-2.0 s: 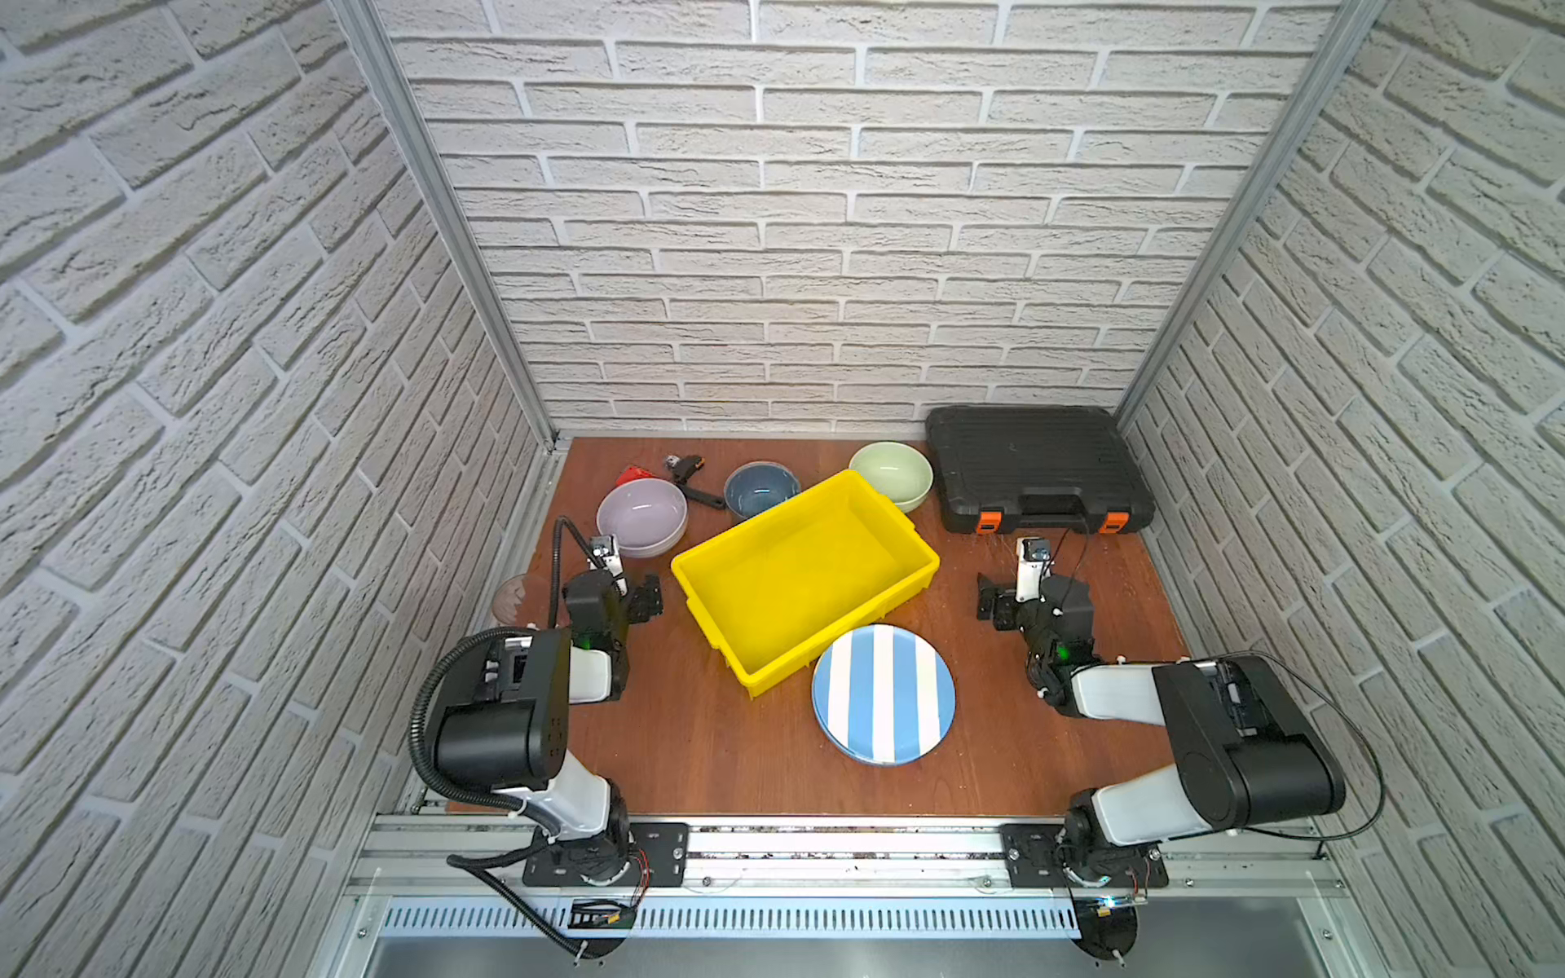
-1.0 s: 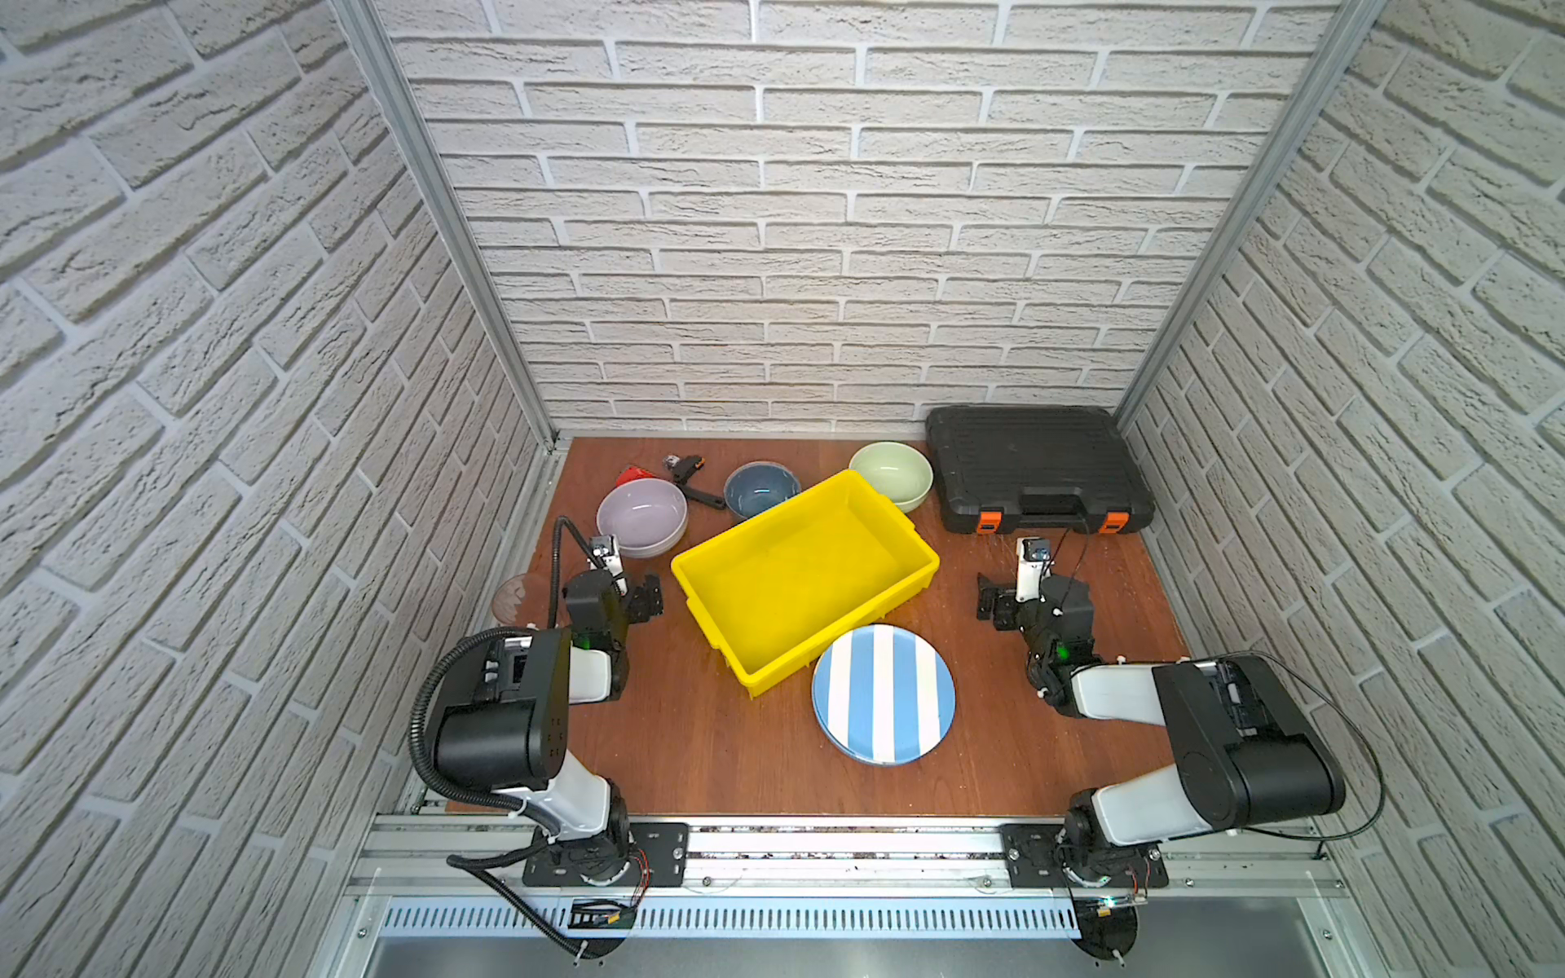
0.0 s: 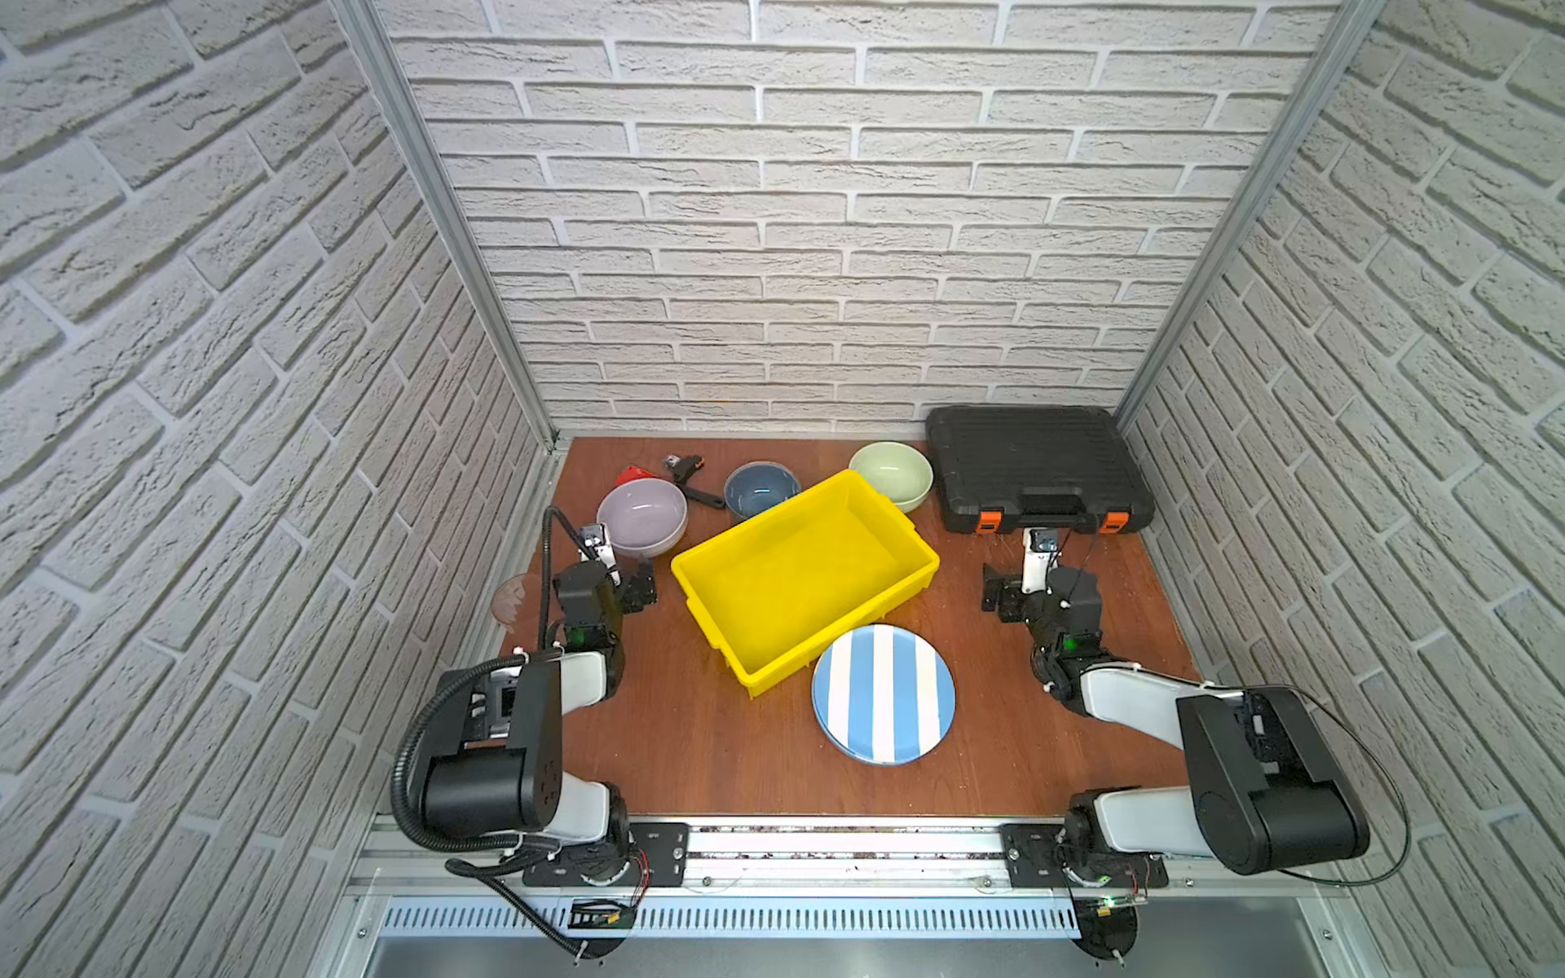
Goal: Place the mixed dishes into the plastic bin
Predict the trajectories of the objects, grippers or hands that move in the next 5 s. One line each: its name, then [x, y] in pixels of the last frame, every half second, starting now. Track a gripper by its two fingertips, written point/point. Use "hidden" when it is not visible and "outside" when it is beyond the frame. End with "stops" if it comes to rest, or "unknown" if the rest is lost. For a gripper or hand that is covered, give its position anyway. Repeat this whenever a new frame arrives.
robot's left gripper: [580, 570]/[638, 558] [590, 535]/[654, 523] [654, 564]/[717, 560] [725, 643]/[768, 643] [789, 678]/[824, 680] [816, 686]/[845, 685] [817, 697]/[840, 696] stops
robot's right gripper: [983, 561]/[1039, 560] [993, 545]/[1043, 547] [988, 569]/[1032, 571] [966, 604]/[999, 608] [954, 624]/[981, 632] [946, 646]/[968, 653] [937, 656]/[956, 664] [931, 664]/[947, 669] [929, 667]/[945, 672] [934, 669]/[949, 673] [953, 658]/[970, 661]

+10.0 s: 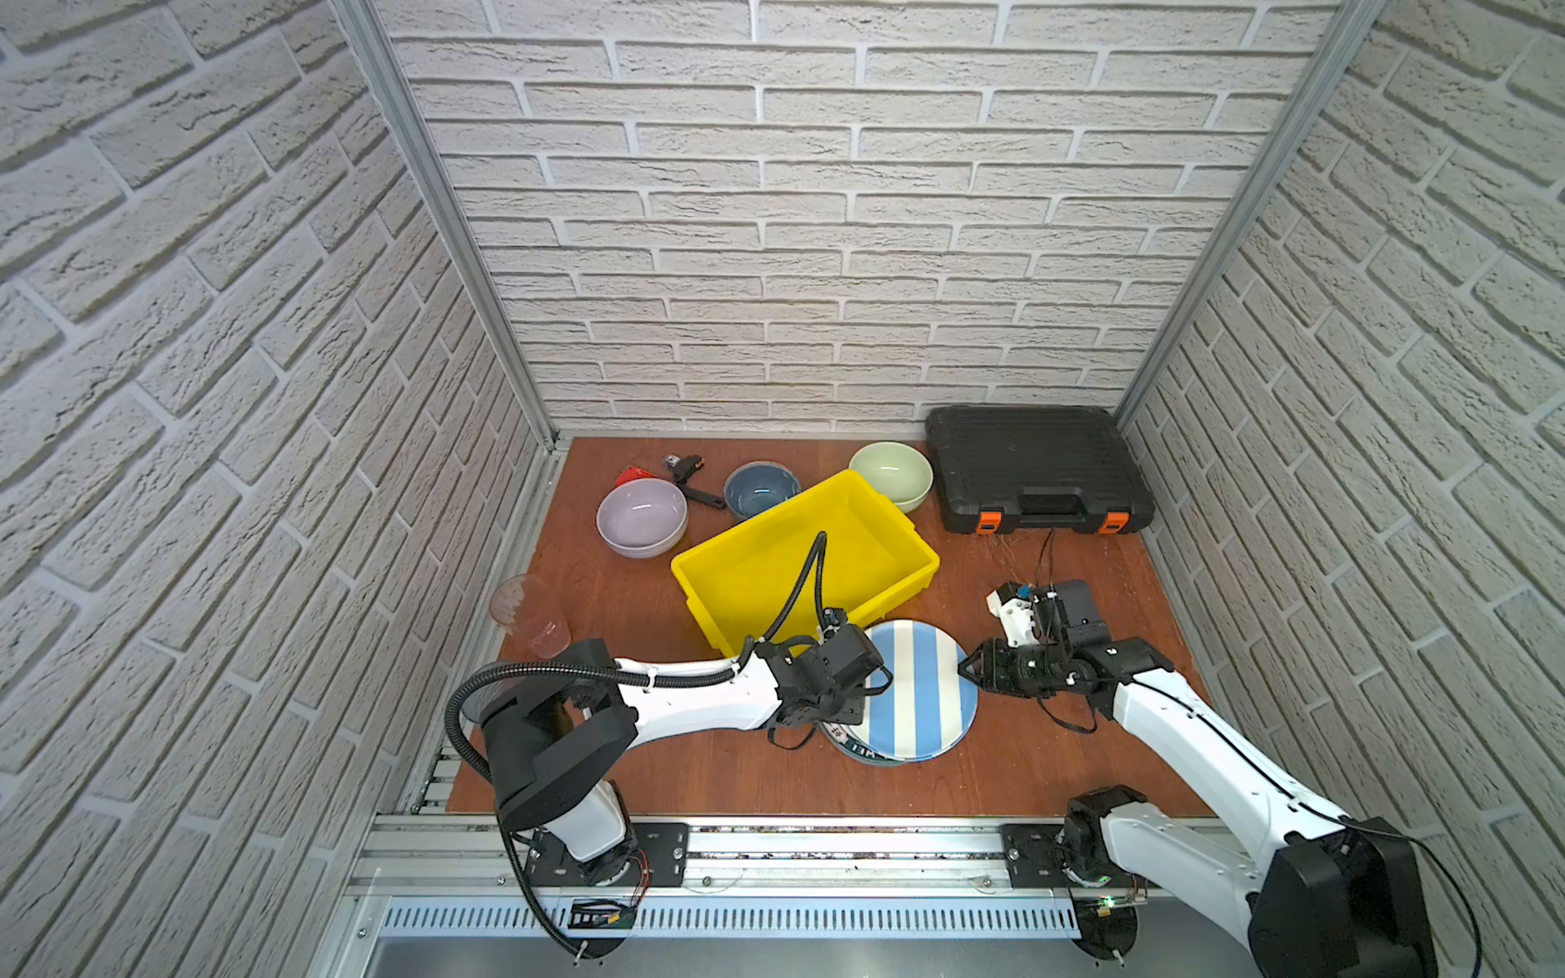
blue and white striped plate: [907, 689] [907, 687] [909, 685] [910, 682] [915, 673] [924, 663] [937, 630] [908, 588] [858, 571] [813, 565] [794, 579]
robot's left gripper: [836, 696]/[854, 697] [837, 696]/[854, 696] [839, 694]/[855, 694] [842, 694]/[857, 694] [841, 690]/[859, 691] [826, 672]/[849, 673] [762, 650]/[788, 646] [705, 656]/[734, 648] [688, 646]/[713, 638] [697, 636]/[716, 629] [704, 637]/[723, 630]
robot's right gripper: [957, 665]/[971, 668] [955, 664]/[969, 667] [946, 666]/[957, 669] [942, 665]/[948, 667] [945, 656]/[947, 656] [965, 646]/[967, 646] [975, 611]/[977, 612] [946, 565]/[948, 565] [880, 537]/[881, 537] [836, 542]/[837, 542] [819, 554]/[820, 554]

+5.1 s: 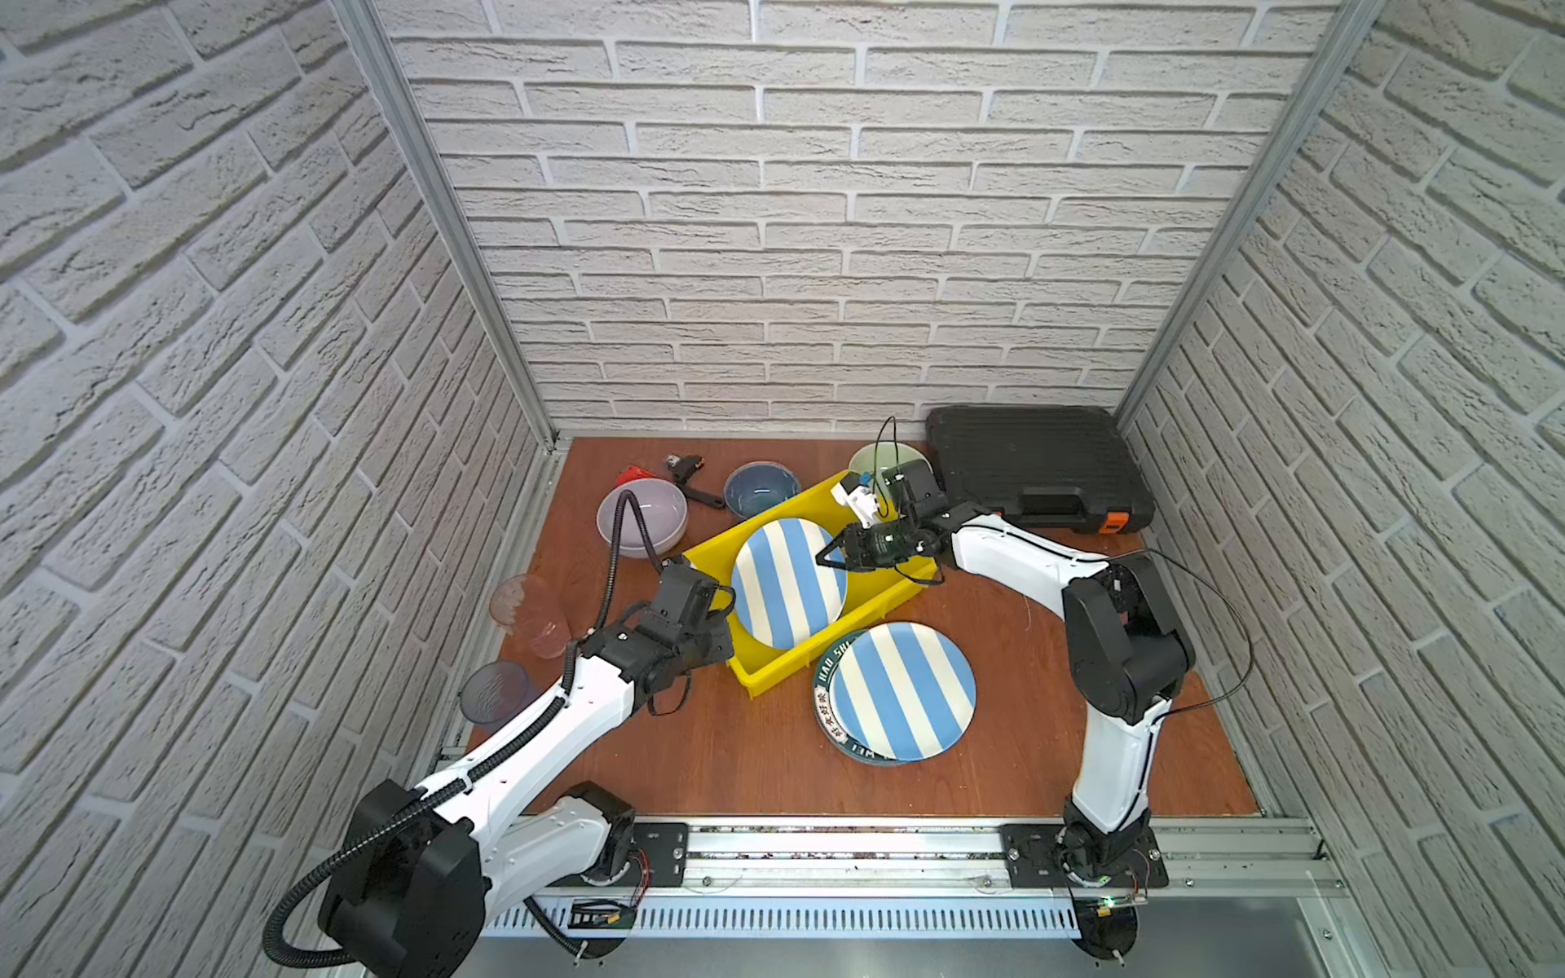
blue and white striped plate: [790, 582] [782, 595] [780, 602] stops
robot's left gripper: [705, 637]/[723, 630] [705, 636]/[722, 629] [706, 635]/[723, 628] [707, 633]/[723, 626] [707, 633]/[723, 626] [707, 634]/[724, 627] [703, 636]/[723, 629] [702, 624]/[740, 616] [768, 633]/[804, 640] [811, 660]/[843, 671] [832, 674]/[863, 684]
robot's right gripper: [816, 558]/[817, 558] [803, 571]/[805, 571] [803, 571]/[805, 571] [811, 582]/[823, 582] [808, 584]/[824, 581] [812, 584]/[831, 580] [824, 551]/[847, 544] [882, 581]/[915, 571] [946, 638]/[982, 635] [956, 664]/[982, 666] [953, 666]/[970, 668]

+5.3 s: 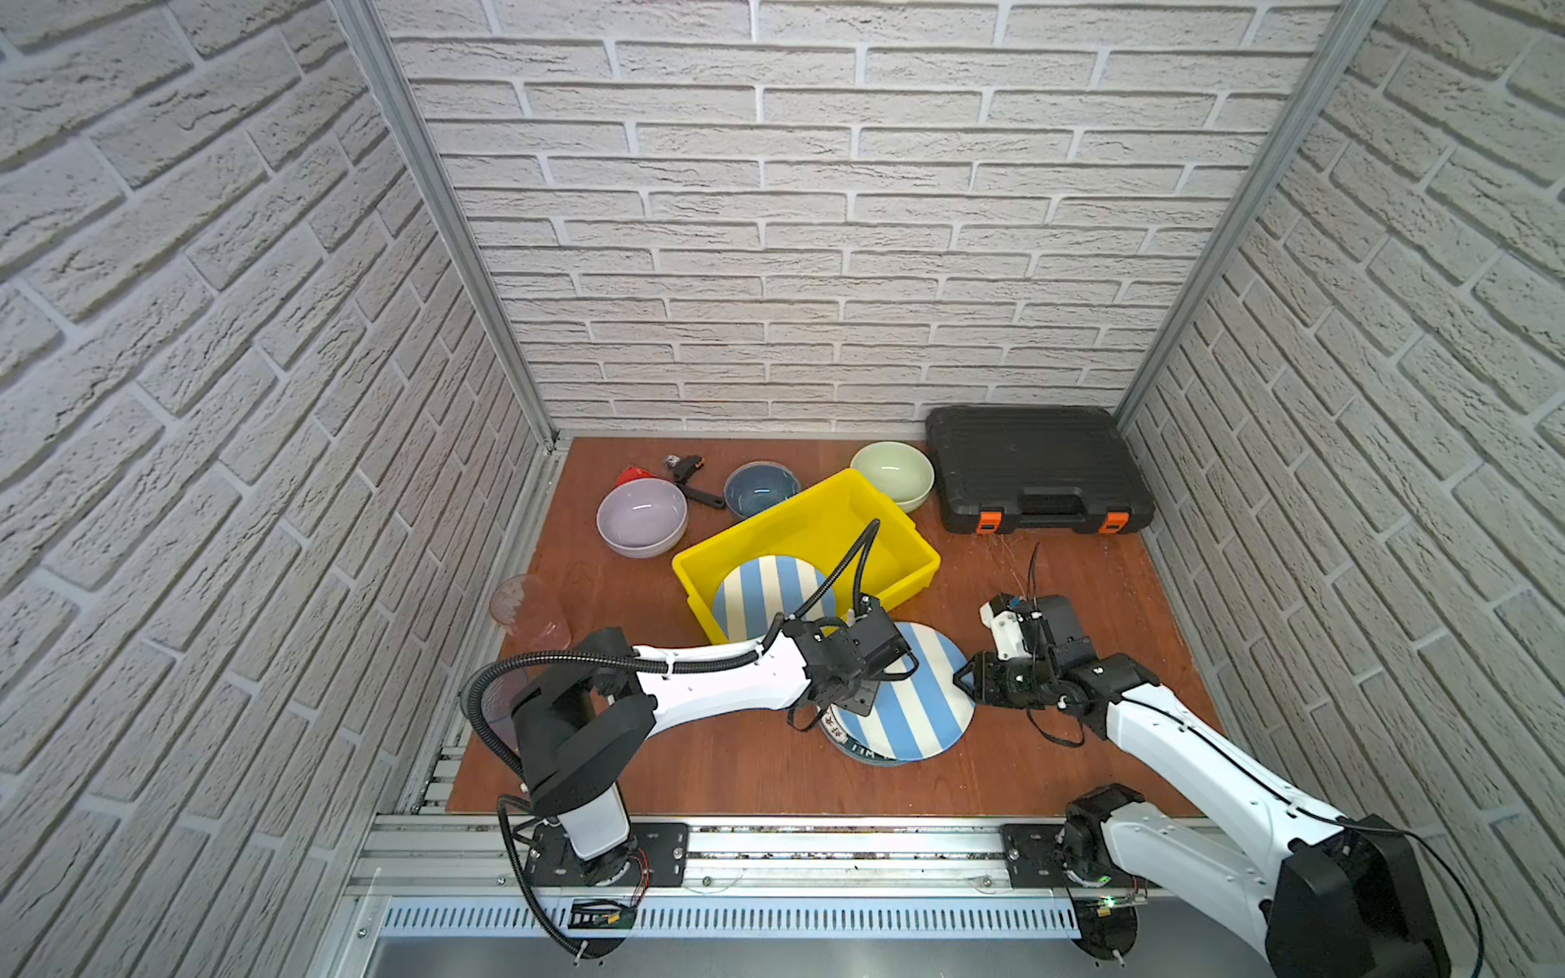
blue and white striped plate: [905, 689] [905, 689] [904, 689] [900, 686] [898, 684] [915, 677] [927, 658] [905, 625] [859, 592] [813, 559] [797, 569]
robot's left gripper: [836, 676]/[866, 685] [837, 686]/[866, 693] [841, 688]/[869, 695] [855, 684]/[882, 691] [861, 676]/[890, 682] [812, 638]/[849, 642] [734, 629]/[776, 624] [701, 647]/[743, 637] [692, 651]/[731, 637] [690, 643]/[726, 628] [690, 636]/[722, 621]
robot's right gripper: [953, 674]/[967, 677] [954, 673]/[966, 675] [952, 675]/[962, 676] [953, 672]/[957, 673] [953, 661]/[954, 661] [965, 658]/[966, 658] [980, 640]/[982, 640] [968, 595]/[969, 595] [920, 539]/[921, 540] [863, 524]/[864, 525] [840, 538]/[841, 539]

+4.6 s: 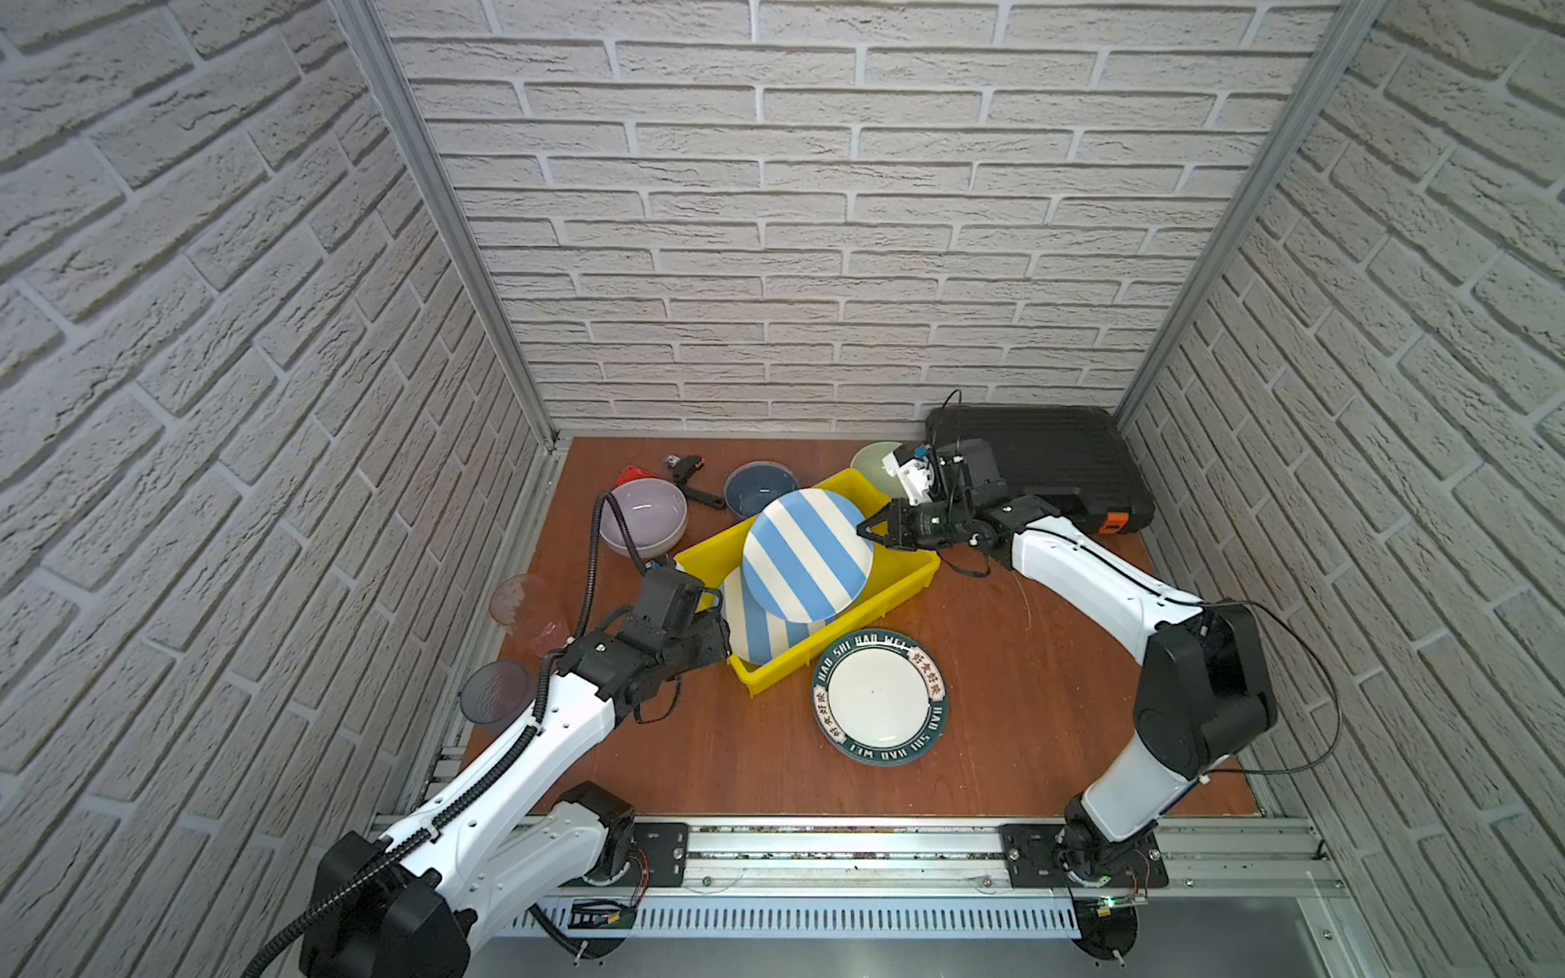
blue and white striped plate: [807, 555] [795, 572] [787, 587] [782, 594] [780, 599] stops
robot's right gripper: [858, 527]/[858, 527] [838, 540]/[839, 540] [829, 555]/[830, 555] [822, 560]/[823, 560] [819, 570]/[826, 571] [817, 569]/[828, 570] [814, 575]/[827, 575] [812, 581]/[830, 580] [809, 574]/[831, 570] [798, 590]/[826, 583] [797, 590]/[826, 583]

